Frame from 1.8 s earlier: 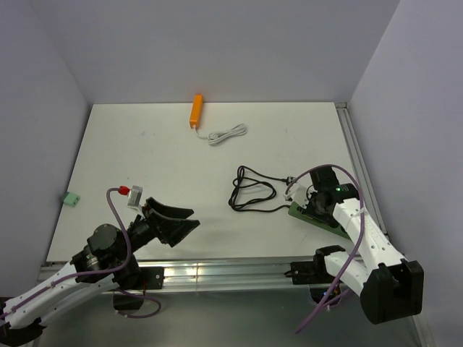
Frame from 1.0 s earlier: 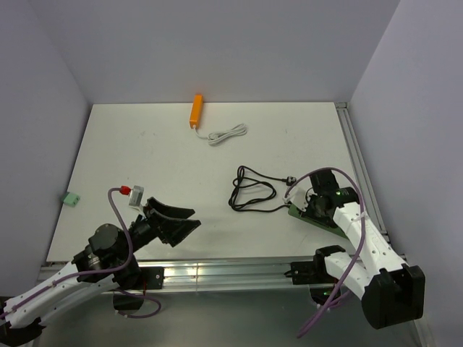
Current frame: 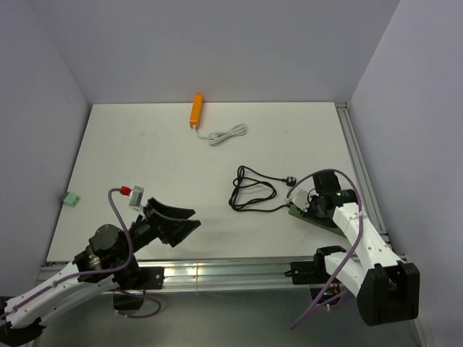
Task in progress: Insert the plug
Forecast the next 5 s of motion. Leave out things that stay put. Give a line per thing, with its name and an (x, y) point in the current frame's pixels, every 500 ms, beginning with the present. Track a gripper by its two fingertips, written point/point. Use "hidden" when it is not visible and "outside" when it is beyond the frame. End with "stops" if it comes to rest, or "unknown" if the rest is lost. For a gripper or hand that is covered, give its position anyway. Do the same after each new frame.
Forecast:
light blue plug adapter: hidden hidden hidden hidden (150, 218) (150, 218) (150, 218) (151, 218) hidden (210, 197) hidden
robot's left gripper: (194, 211)/(200, 221) (195, 211)/(201, 220) (193, 212)/(201, 219) (176, 200)/(197, 197) (146, 183)/(170, 173) (142, 212)/(163, 198) (145, 225)/(161, 209) (149, 224)/(156, 216) (165, 199)/(175, 193) (216, 222)/(227, 228) (227, 240)/(237, 250)
robot's right gripper: (323, 224)/(325, 217) (323, 222)/(325, 216) (323, 209)/(338, 188) (287, 169)/(313, 160) (234, 191)/(255, 188) (230, 212)/(250, 205) (242, 215)/(262, 209) (251, 214)/(273, 212) (249, 209)/(271, 203) (236, 209)/(254, 198) (250, 235)/(260, 226)

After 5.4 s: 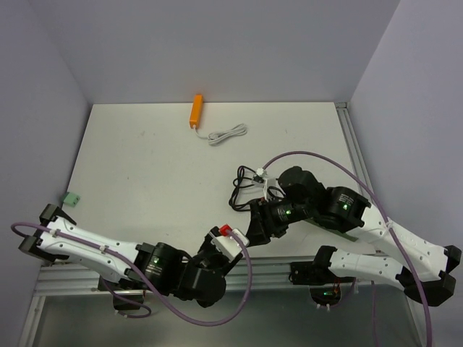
light blue plug adapter: hidden hidden hidden (234, 241) (259, 204) hidden hidden hidden hidden hidden hidden
robot's left gripper: (229, 237)/(239, 248) (231, 238)/(241, 249) (231, 239)/(240, 250) (207, 224)/(232, 245) (181, 216)/(202, 227) (182, 224)/(200, 235) (189, 229)/(201, 241) (193, 234)/(202, 247) (195, 232)/(205, 246) (193, 229)/(203, 243) (193, 227)/(204, 241)
robot's right gripper: (243, 244)/(253, 238) (236, 242)/(245, 238) (230, 244)/(235, 242) (228, 242)/(233, 239) (253, 209)/(259, 202) (280, 190)/(286, 183) (330, 189)/(336, 183) (351, 215)/(357, 208) (340, 225)/(345, 218) (334, 228)/(339, 221) (331, 229)/(335, 222)

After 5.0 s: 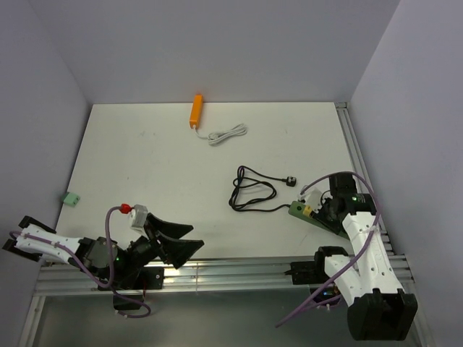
robot's right gripper: (331, 229)/(335, 222) (332, 226)/(337, 219) (333, 222)/(337, 215) (331, 224)/(335, 217) (329, 227)/(333, 220) (330, 227)/(334, 220) (331, 227)/(335, 221) (333, 229)/(336, 223) (332, 229)/(335, 222) (328, 232)/(338, 210) (326, 207)/(341, 184)

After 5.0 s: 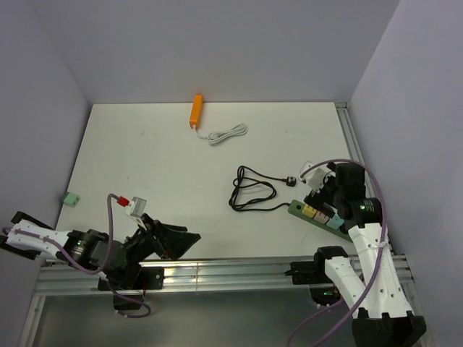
mint green plug adapter: (70, 199) (70, 199) (70, 199) hidden hidden hidden hidden hidden (97, 190) (149, 190) (196, 198)
robot's left gripper: (187, 228)/(200, 235) (193, 206)/(219, 208) (130, 169)/(154, 155) (77, 189)/(94, 170) (65, 200)/(80, 182) (62, 204)/(73, 191) (65, 205)/(74, 195) (66, 202)/(73, 195) (89, 192)/(96, 184) (146, 194)/(152, 185) (197, 205)/(203, 196)
robot's right gripper: (325, 202)/(340, 180) (263, 174)/(283, 157) (238, 188)/(258, 184) (230, 200)/(246, 193) (234, 209)/(248, 200) (235, 212)/(249, 201) (237, 213)/(251, 201) (240, 212)/(255, 202) (242, 207)/(260, 202) (230, 204)/(247, 200) (205, 208)/(222, 204)

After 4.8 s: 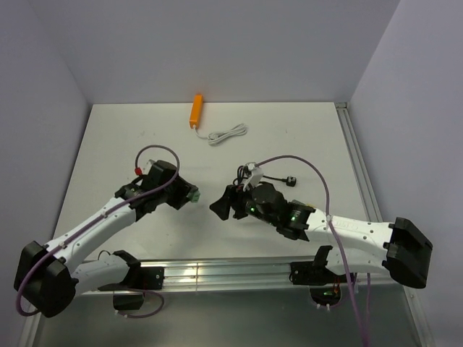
mint green plug adapter: (193, 196) (201, 203) (207, 209) (224, 204) (243, 200) (259, 197) (264, 195) (266, 195) (266, 198) (269, 201) (270, 201)
orange power strip: (196, 111) (196, 111) (196, 111) (196, 111) (196, 111) (196, 111) (196, 111) hidden (167, 131) (180, 147) (178, 157)
robot's left gripper: (189, 197)/(195, 188) (206, 213)/(211, 203) (208, 211)/(213, 201) (195, 205)/(207, 185) (170, 138)/(185, 130) (177, 101)/(196, 98) (184, 113)/(200, 110) (188, 121)/(194, 119) (166, 136)/(172, 134) (175, 157)/(180, 159) (178, 161)/(185, 167)
robot's right gripper: (210, 206)/(227, 201) (207, 206)/(216, 204) (206, 208)/(216, 206) (220, 205)/(226, 204) (238, 204)/(244, 203) (256, 200)/(262, 199) (261, 198)/(267, 197) (263, 198)/(269, 197) (262, 201)/(268, 200) (266, 204)/(271, 203) (266, 204)/(271, 203)

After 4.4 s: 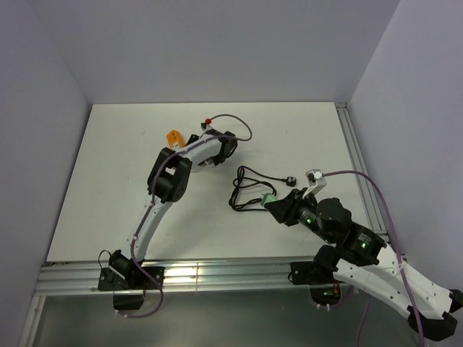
orange power strip: (180, 146) (179, 156) (177, 164) (176, 167) (176, 167) (158, 161) hidden (214, 157) (208, 158) hidden (205, 171)
robot's left gripper: (176, 157)/(180, 159) (178, 161)/(184, 166) (180, 154)/(196, 160) (160, 164)/(179, 162) (164, 173)/(182, 164) (160, 170)/(166, 167) (89, 138)/(96, 131) (187, 148)/(194, 150) (204, 164)/(210, 167) (191, 166)/(202, 173) (198, 157)/(218, 164)

